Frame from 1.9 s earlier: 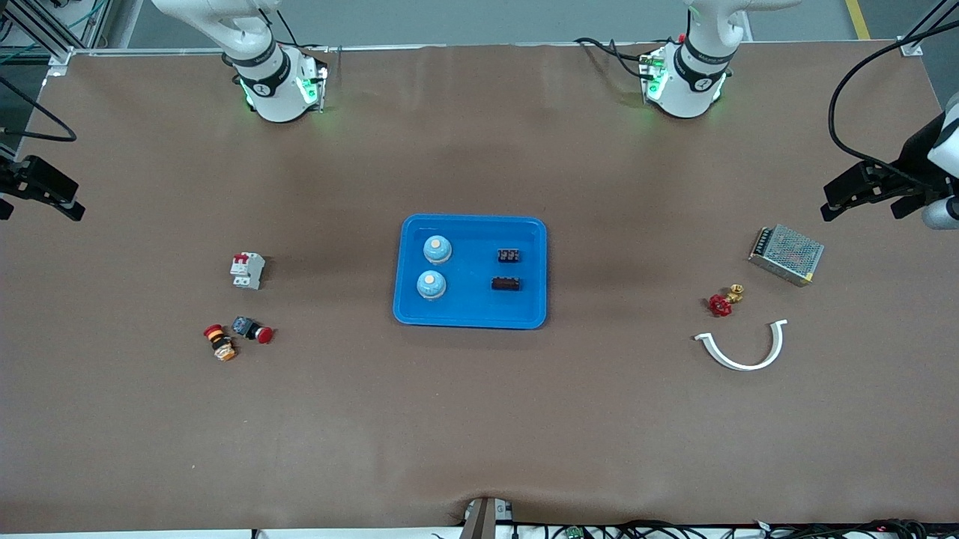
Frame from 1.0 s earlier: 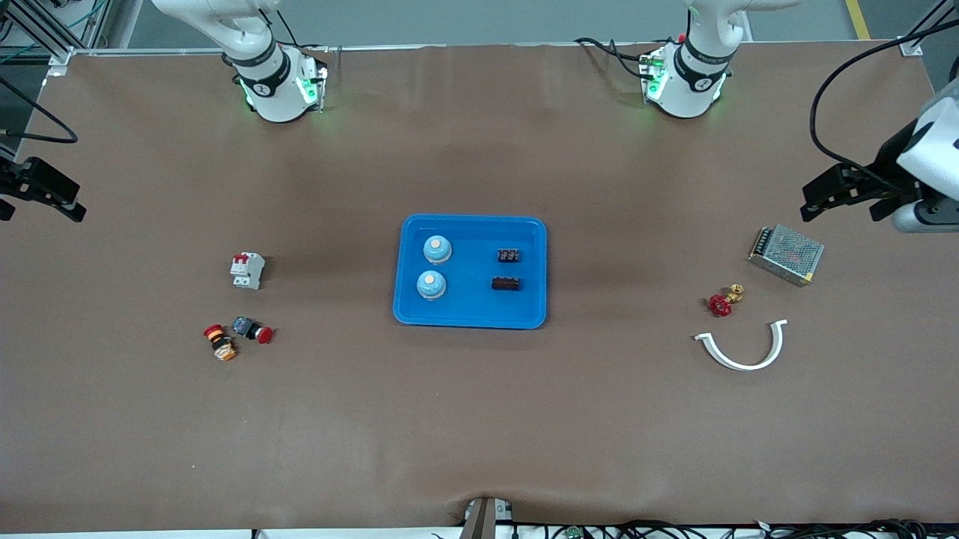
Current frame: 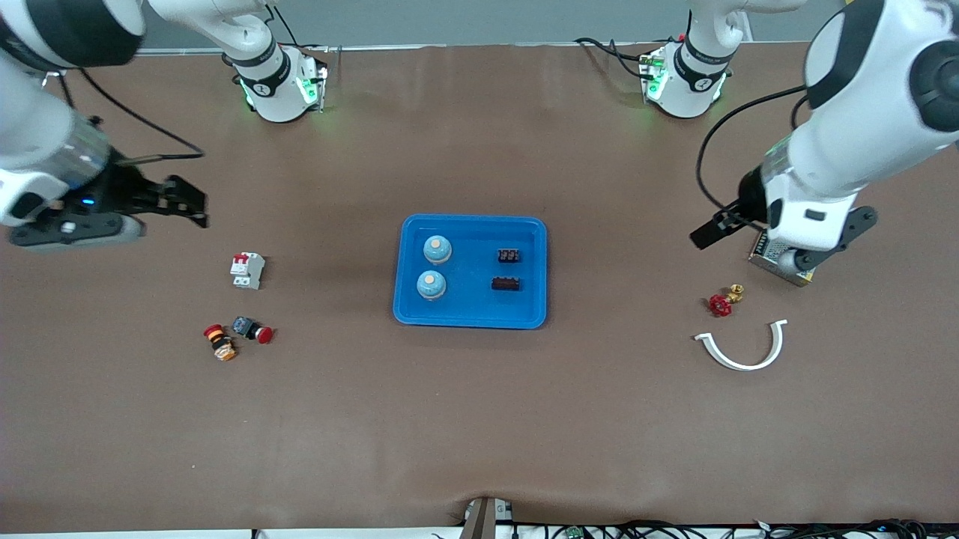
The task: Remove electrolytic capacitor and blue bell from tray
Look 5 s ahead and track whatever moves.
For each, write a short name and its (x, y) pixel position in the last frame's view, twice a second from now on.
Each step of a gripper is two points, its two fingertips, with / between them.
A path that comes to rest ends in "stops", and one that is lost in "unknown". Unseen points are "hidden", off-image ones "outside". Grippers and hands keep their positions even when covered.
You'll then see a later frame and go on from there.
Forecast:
robot's left gripper: (696, 241)/(738, 212) (643, 260)/(677, 225) (614, 280)/(640, 242) (591, 289)/(610, 248) (577, 297)/(593, 256) (564, 304)/(572, 263) (540, 302)/(544, 261) (528, 310)/(532, 271) (521, 310)/(526, 271) (512, 311)/(515, 273) (510, 309)/(513, 272)
robot's right gripper: (145, 230)/(204, 223) (269, 227)/(322, 228) (342, 245)/(391, 247) (370, 250)/(415, 251) (386, 261)/(428, 262) (394, 274)/(435, 275) (405, 279)/(445, 280) (413, 280)/(451, 280) stops

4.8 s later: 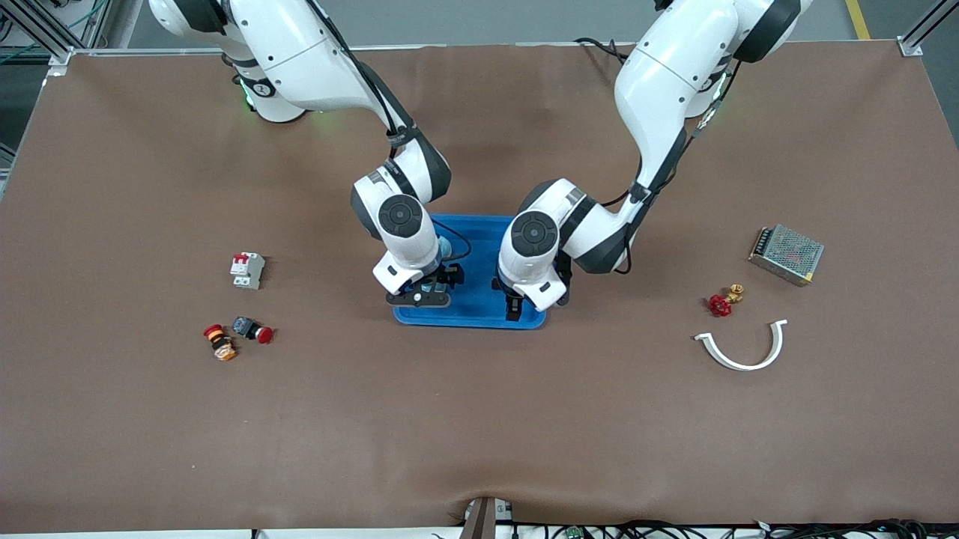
blue bell: (432, 284) (432, 284) (432, 284) (423, 285) (364, 289) (306, 292) (254, 294) (216, 289) (178, 284) stops
robot's left gripper: (511, 310)/(514, 273) (509, 306)/(512, 269) (508, 306)/(511, 269) (503, 302)/(507, 265) (503, 300)/(506, 266) (503, 291)/(504, 280) (506, 295)/(508, 284) (506, 297)/(509, 285) (510, 300)/(514, 288) (521, 295)/(527, 283) (553, 288)/(562, 278)
robot's right gripper: (413, 285)/(451, 285) (414, 285)/(450, 286) (419, 287)/(446, 287) (418, 289)/(445, 290) (389, 286)/(419, 284) (309, 295)/(340, 285) (220, 299)/(250, 284) (174, 298)/(202, 280) (152, 295)/(178, 277) (159, 290)/(184, 272) (164, 291)/(188, 274)

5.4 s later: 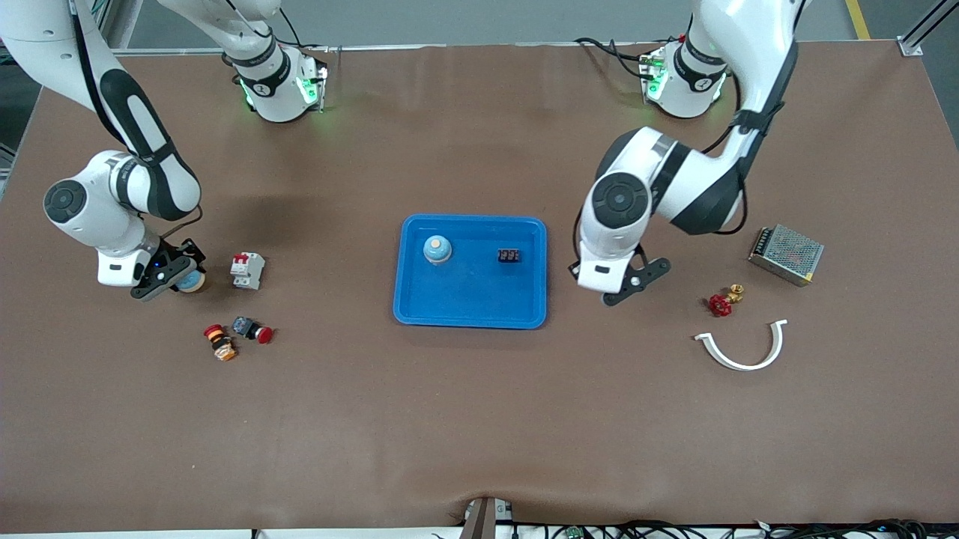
robot's left gripper: (593, 270)/(605, 263) (618, 258)/(632, 254) (617, 247)/(630, 245) (617, 243)/(630, 244) (618, 247)/(631, 248) (616, 247)/(629, 248) (614, 248)/(626, 249) (613, 249)/(625, 250) (612, 249)/(624, 250) (601, 247)/(636, 250) (599, 256)/(636, 251)
robot's right gripper: (174, 287)/(199, 271) (177, 287)/(201, 271) (169, 291)/(202, 268) (144, 295)/(182, 271) (133, 286)/(180, 266) (217, 267)/(267, 258) (301, 240)/(350, 239) (362, 235)/(407, 239) (390, 241)/(433, 244) (413, 240)/(454, 244) (416, 243)/(455, 247)

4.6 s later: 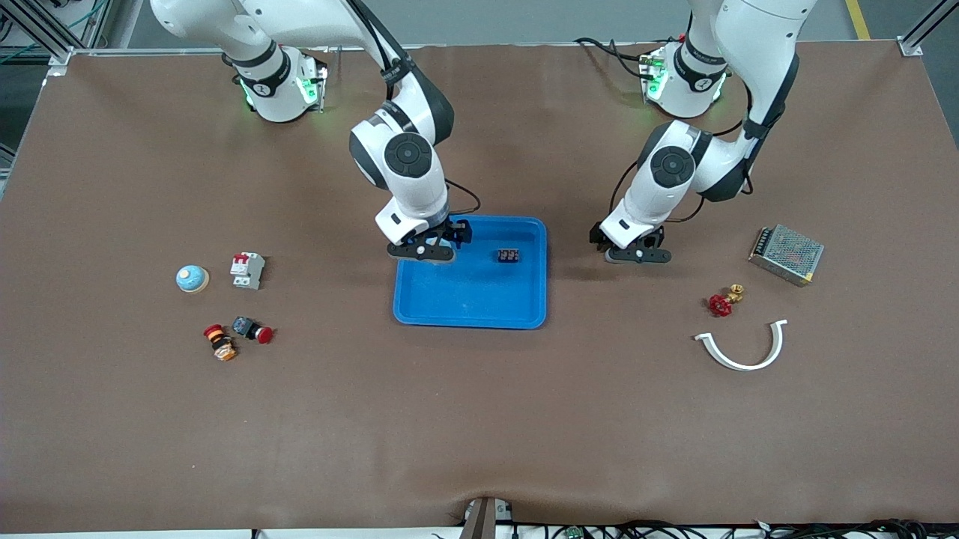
blue bell: (437, 249) (437, 249) (437, 249) (437, 249) (437, 249) (437, 249) (437, 249) (433, 250) (364, 258) (302, 267) (278, 275)
robot's left gripper: (600, 248)/(638, 250) (597, 261)/(635, 253) (581, 272)/(613, 250) (568, 278)/(586, 245) (543, 273)/(553, 238) (526, 272)/(531, 236) (519, 273)/(521, 237) (519, 272)/(521, 238) (515, 277)/(518, 242) (508, 275)/(511, 241) (508, 273)/(509, 242)
robot's right gripper: (417, 241)/(457, 245) (417, 243)/(455, 247) (418, 246)/(456, 249) (419, 249)/(456, 252) (419, 249)/(456, 252) (421, 250)/(457, 253) (425, 253)/(450, 255) (421, 251)/(446, 254) (364, 253)/(393, 252) (282, 272)/(312, 266) (263, 281)/(292, 273)

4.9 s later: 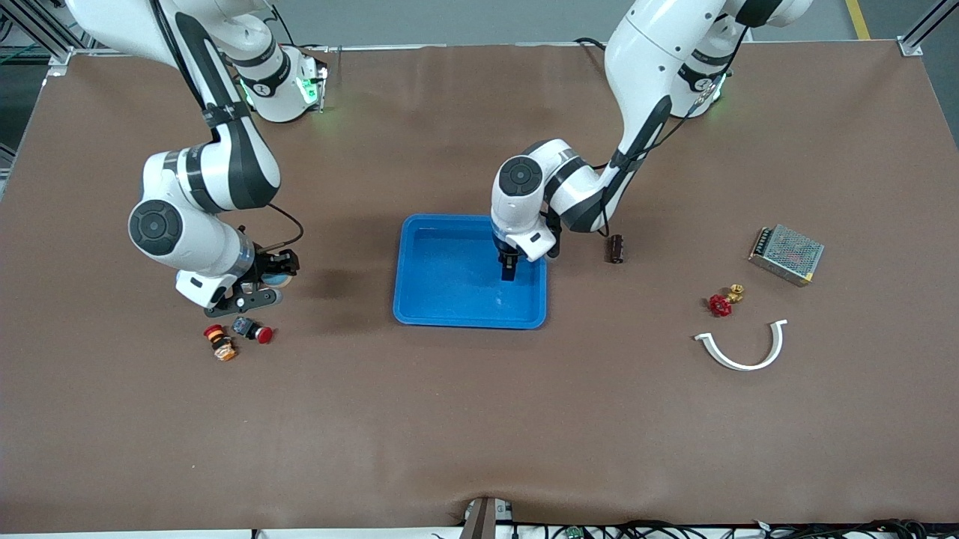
blue bell: (276, 274) (287, 277) (298, 280) (301, 282) stops
black electrolytic capacitor: (509, 256) (509, 256) (508, 256) (514, 267) (520, 277) (548, 286) (591, 293) (606, 293) hidden hidden hidden
robot's left gripper: (507, 274)/(509, 240) (508, 266)/(509, 253) (507, 268)/(508, 255) (509, 271)/(514, 258) (524, 283)/(533, 272) (555, 294)/(567, 286) (601, 299)/(615, 294) (615, 300)/(629, 297) (623, 303)/(638, 302) (615, 307)/(630, 306) (608, 303)/(623, 303)
robot's right gripper: (263, 278)/(292, 271) (277, 284)/(304, 277) (286, 286)/(312, 279) (289, 291)/(315, 285) (291, 292)/(316, 286) (283, 293)/(320, 284) (276, 276)/(315, 266) (218, 246)/(266, 234) (103, 227)/(166, 218) (16, 217)/(83, 216) (4, 215)/(71, 217)

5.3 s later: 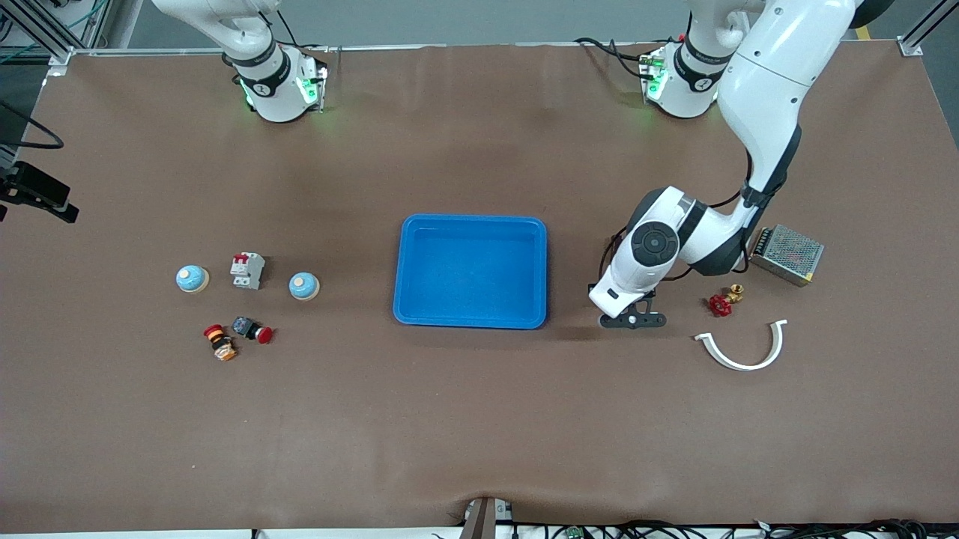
robot's left gripper: (608, 302)/(621, 302) (607, 301)/(621, 301) (610, 303)/(624, 302) (604, 302)/(632, 301) (599, 302)/(638, 301) (600, 308)/(640, 307) (626, 326)/(669, 322) (672, 336)/(717, 333) (733, 335)/(783, 335) (749, 327)/(800, 327) (790, 301)/(847, 301)

